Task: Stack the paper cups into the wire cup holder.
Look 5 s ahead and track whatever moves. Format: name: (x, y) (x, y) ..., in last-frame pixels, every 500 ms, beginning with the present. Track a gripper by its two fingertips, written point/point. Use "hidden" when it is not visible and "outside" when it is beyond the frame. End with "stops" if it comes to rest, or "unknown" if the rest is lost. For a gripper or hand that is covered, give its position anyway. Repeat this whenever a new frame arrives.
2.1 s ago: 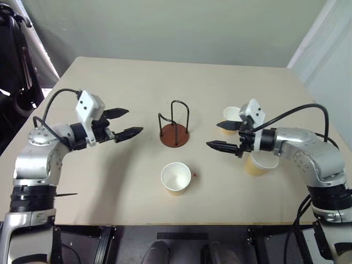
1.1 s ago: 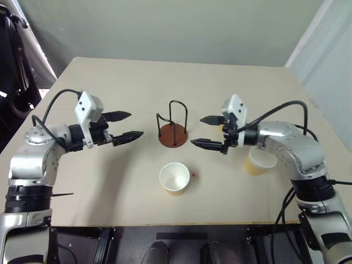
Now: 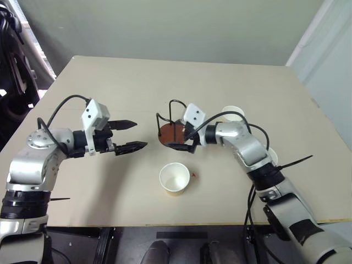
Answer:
wire cup holder with wooden base: (173, 126) (175, 126) (186, 122) (204, 127) (214, 145) (220, 151) stops
left gripper: (137, 124)/(147, 143) (138, 124)/(148, 143) (138, 124)/(149, 143) (140, 124)/(150, 143) (143, 122)/(152, 142) (144, 122)/(153, 141) (144, 121)/(153, 140) (147, 118)/(155, 138) (152, 113)/(159, 134) (163, 107)/(168, 131) (164, 107)/(168, 132)
right gripper: (174, 122)/(164, 144) (176, 129)/(173, 133) (187, 124)/(184, 128) (205, 130)/(202, 134) (215, 150)/(212, 155) (223, 156)/(219, 166) (232, 144)/(225, 158) (242, 125)/(235, 139) (245, 106)/(238, 119) (243, 107)/(238, 122) (239, 112)/(238, 125)

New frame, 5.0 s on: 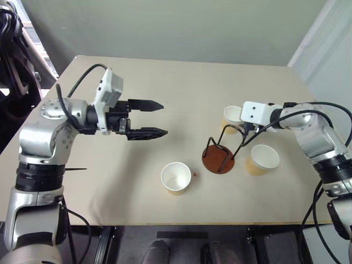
tan paper cup: (233, 120) (233, 120) (235, 120) (239, 97) (234, 107) (237, 124) (226, 145) (222, 151) stops
left gripper: (164, 107)/(168, 132) (163, 110)/(168, 134) (163, 123)/(166, 149) (164, 122)/(166, 148) (168, 119)/(171, 146) (169, 118)/(172, 145) (170, 117)/(172, 143) (171, 117)/(172, 144) (172, 117)/(173, 145) (172, 133)/(167, 163) (179, 150)/(164, 182)
right gripper: (239, 112)/(238, 125) (235, 116)/(233, 130) (238, 123)/(235, 129) (239, 103)/(237, 108) (238, 112)/(233, 119) (241, 131)/(237, 137) (234, 135)/(234, 150) (228, 130)/(228, 150) (224, 126)/(222, 146) (224, 127)/(223, 147) (227, 130)/(225, 150)

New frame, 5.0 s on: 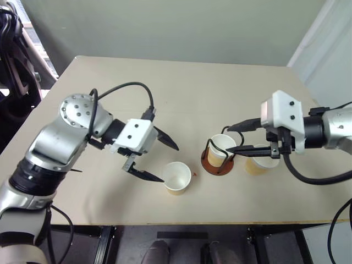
tan paper cup: (175, 179) (175, 179) (175, 179) (175, 179) (172, 177) (178, 160) (192, 135) (207, 111) (213, 116) (219, 120) (218, 127)
left gripper: (179, 150)/(164, 182) (175, 160)/(156, 190) (172, 171)/(150, 200) (173, 174)/(152, 201) (170, 180)/(161, 192) (174, 167)/(174, 171) (187, 138)/(188, 144) (201, 110)/(204, 118) (207, 115)/(210, 123) (214, 120)/(216, 128) (213, 128)/(214, 135)
right gripper: (227, 130)/(225, 150) (225, 133)/(225, 153) (224, 135)/(224, 157) (222, 137)/(222, 158) (222, 138)/(221, 160) (223, 139)/(222, 160) (225, 140)/(223, 160) (228, 144)/(227, 162) (243, 139)/(240, 156) (257, 134)/(253, 150) (262, 135)/(257, 151)

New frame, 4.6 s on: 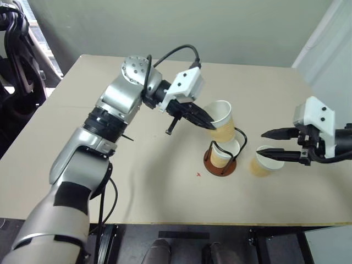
wire cup holder with wooden base: (223, 153) (220, 154) (216, 155) (214, 156) stops
tan paper cup: (224, 151) (221, 153) (217, 154) (215, 155) stops
tan paper cup: (219, 122) (218, 128) (216, 134) (216, 140) (217, 144) (217, 147) stops
tan paper cup: (267, 161) (267, 161) (267, 161) (267, 161) (267, 161) (267, 161) (266, 158) (263, 153) (257, 139) (247, 122) (232, 124)
left gripper: (215, 122)/(216, 129) (213, 129)/(214, 136) (211, 137)/(211, 143) (211, 139)/(208, 146) (203, 120)/(200, 137) (195, 101)/(192, 128) (185, 98)/(184, 127) (178, 101)/(179, 129) (176, 100)/(179, 128) stops
right gripper: (261, 135)/(256, 151) (262, 135)/(257, 151) (264, 134)/(259, 151) (265, 136)/(261, 152) (269, 145)/(265, 161) (273, 154)/(270, 169) (271, 157)/(267, 170) (264, 153)/(259, 161) (259, 140)/(252, 146) (251, 124)/(242, 131) (236, 127)/(228, 136)

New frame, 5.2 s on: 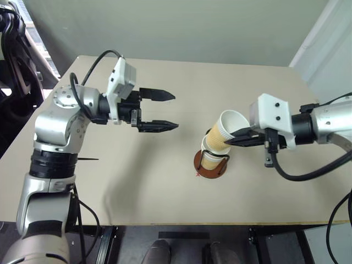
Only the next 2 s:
tan paper cup: (228, 130) (225, 140) (222, 144) (218, 148) (216, 150)
left gripper: (175, 98)/(179, 125) (175, 97)/(179, 125) (170, 91)/(176, 116) (164, 85)/(174, 107) (157, 83)/(171, 102)
right gripper: (230, 134)/(223, 142) (228, 144)/(223, 152) (231, 129)/(224, 138) (234, 115)/(225, 124) (239, 103)/(230, 113)

